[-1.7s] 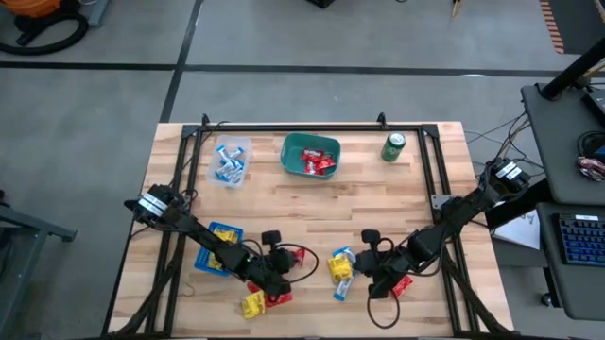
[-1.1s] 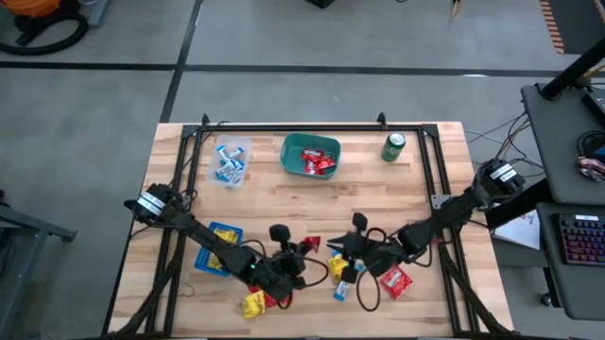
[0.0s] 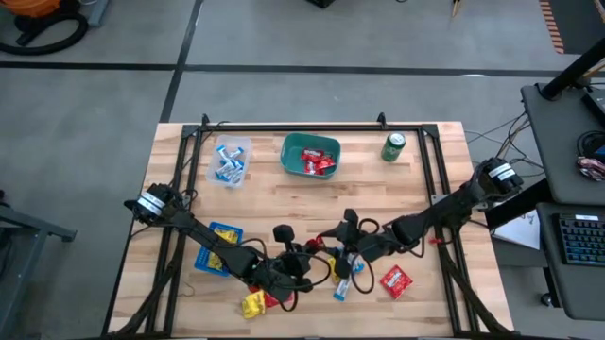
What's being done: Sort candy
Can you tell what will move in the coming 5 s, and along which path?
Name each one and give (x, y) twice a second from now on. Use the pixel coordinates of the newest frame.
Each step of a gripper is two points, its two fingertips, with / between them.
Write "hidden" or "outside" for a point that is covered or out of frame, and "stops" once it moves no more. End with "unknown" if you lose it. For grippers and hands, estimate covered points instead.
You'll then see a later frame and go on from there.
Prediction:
red candy packet: (315, 246) (315, 247) (315, 249) (314, 246) (312, 237) (311, 202) (307, 184) (301, 173) (296, 161) stops
red candy packet: (261, 285) (261, 285) (261, 285) (261, 285) (261, 285) (261, 285) hidden hidden hidden hidden (285, 288)
robot's left gripper: (318, 246)/(318, 246) (316, 246)/(316, 246) (318, 247)/(318, 247) (318, 246)/(319, 247) (313, 242)/(314, 246) (304, 234)/(305, 239) (287, 225)/(288, 229) (279, 232)/(280, 237) (267, 268)/(267, 273) (260, 279)/(259, 287) (260, 277)/(259, 285)
robot's right gripper: (317, 245)/(320, 234) (319, 240)/(322, 228) (317, 249)/(318, 240) (317, 245)/(317, 245) (316, 233)/(316, 233) (314, 202)/(314, 202) (311, 146)/(311, 146) (307, 152)/(313, 144) (332, 206)/(334, 194) (344, 236)/(346, 223) (345, 239)/(346, 225)

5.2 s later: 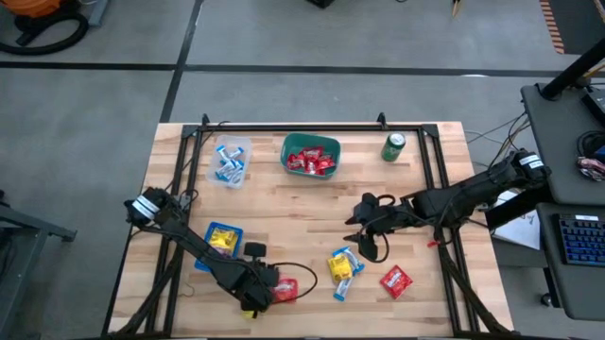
red candy packet: (285, 288) (281, 261) (296, 240) (312, 226) (319, 220) (322, 217) (322, 212) (323, 183) (323, 154) (314, 153) (306, 151)
robot's left gripper: (263, 273)/(263, 276) (271, 259)/(271, 259) (291, 239)/(291, 239) (310, 225)/(310, 225) (314, 217)/(314, 217) (317, 217)/(317, 217) (314, 216)/(314, 216) (299, 206)/(299, 206) (286, 206)/(286, 206) (275, 207)/(275, 207) (273, 211)/(273, 211)
robot's right gripper: (344, 238)/(346, 224) (340, 235)/(341, 223) (335, 229)/(336, 216) (329, 224)/(333, 212) (324, 225)/(327, 213) (319, 217)/(321, 210) (321, 210)/(321, 210) (321, 185)/(322, 184) (321, 153)/(321, 152) (303, 147)/(303, 147) (303, 148)/(305, 145)

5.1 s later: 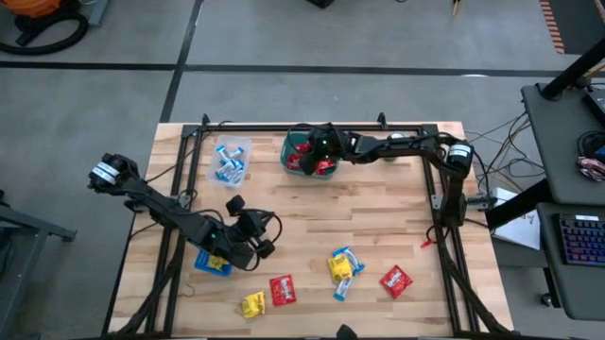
red candy packet: (304, 151) (309, 161) stops
robot's left gripper: (274, 213)/(274, 213) (283, 219)/(283, 219) (286, 242)/(286, 242) (290, 274)/(290, 274) (293, 292)/(293, 292) (274, 294)/(274, 294) (258, 294)/(262, 299) (260, 292)/(266, 300) (262, 296)/(263, 298) (264, 296)/(264, 296) (277, 284)/(277, 284)
robot's right gripper: (304, 149)/(307, 145) (314, 145)/(317, 140) (332, 182)/(335, 176) (340, 231)/(341, 224) (349, 259)/(349, 252) (353, 274)/(354, 267) (352, 276)/(352, 269) (352, 276)/(352, 269) (351, 276)/(351, 269) (350, 275)/(350, 268) (348, 272)/(349, 265)

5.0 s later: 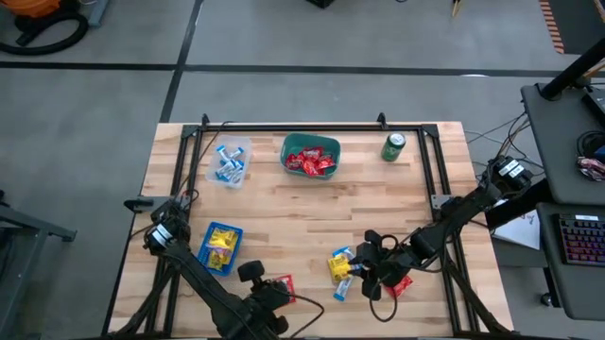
yellow candy packet: hidden (270, 277) (261, 263) (228, 251) (225, 246) (222, 244) (219, 242) stops
robot's left gripper: (277, 284)/(277, 284) (282, 273)/(282, 273) (272, 260)/(272, 260) (241, 236)/(241, 236) (224, 244)/(224, 244) (218, 241)/(221, 245) (230, 247)/(233, 253) (263, 253)/(265, 258) (263, 245)/(265, 250) (265, 242)/(267, 247) (272, 249)/(274, 254)
robot's right gripper: (348, 272)/(349, 265) (348, 271)/(348, 264) (346, 270)/(347, 263) (345, 267)/(346, 260) (345, 268)/(346, 260) (345, 268)/(346, 261) (348, 268)/(349, 261) (364, 255)/(366, 249) (363, 258)/(366, 252) (355, 260)/(358, 255) (356, 251)/(356, 250)

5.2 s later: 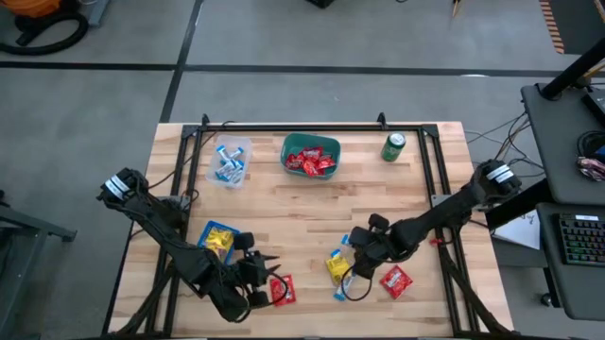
blue and white candy bar: (353, 247) (329, 255) (321, 232) (321, 231) (320, 230) (283, 201) hidden hidden hidden (232, 170) (232, 170)
robot's left gripper: (279, 258)/(280, 263) (297, 252)/(299, 259) (309, 233)/(314, 247) (318, 224)/(325, 237) (320, 225)/(321, 225) (293, 198)/(293, 198) (239, 161)/(240, 161) (229, 158)/(234, 161) (233, 166)/(242, 171) (267, 197)/(275, 204) (272, 202)/(279, 210)
robot's right gripper: (357, 247)/(357, 246) (329, 256)/(329, 255) (320, 232)/(321, 231) (321, 232)/(321, 231) (320, 234)/(321, 229) (327, 234)/(332, 220) (328, 235)/(333, 221) (328, 235)/(333, 221) (329, 236)/(334, 223) (341, 260)/(344, 249) (376, 263)/(384, 253)

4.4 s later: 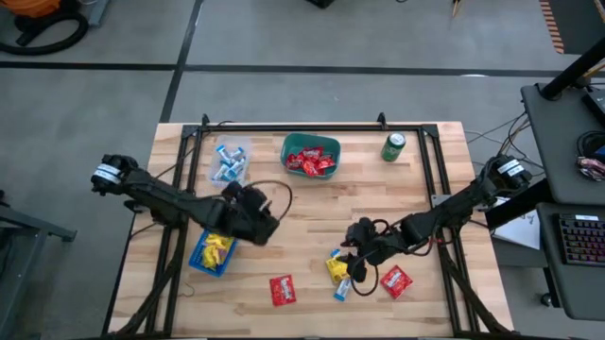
red candy packet: (396, 280) (396, 280) (396, 280) (396, 280) (395, 280) (386, 269) (378, 257) (373, 249) (374, 248) (374, 247) (366, 249)
robot's left gripper: (263, 192)/(270, 199) (272, 202)/(279, 210) (272, 202)/(279, 210) (272, 201)/(279, 209) (272, 201)/(279, 209) (273, 201)/(280, 209) (274, 201)/(281, 209) (282, 209)/(289, 218) (294, 220)/(300, 229) (304, 227)/(310, 236) (323, 236)/(325, 240)
robot's right gripper: (337, 257)/(340, 245) (368, 262)/(375, 252) (393, 278)/(401, 268) (405, 284)/(414, 275) (403, 286)/(411, 276) (382, 263)/(390, 254) (381, 252)/(382, 251) (374, 240)/(374, 240) (384, 247)/(384, 247) (387, 249)/(388, 248) (371, 250)/(372, 249)

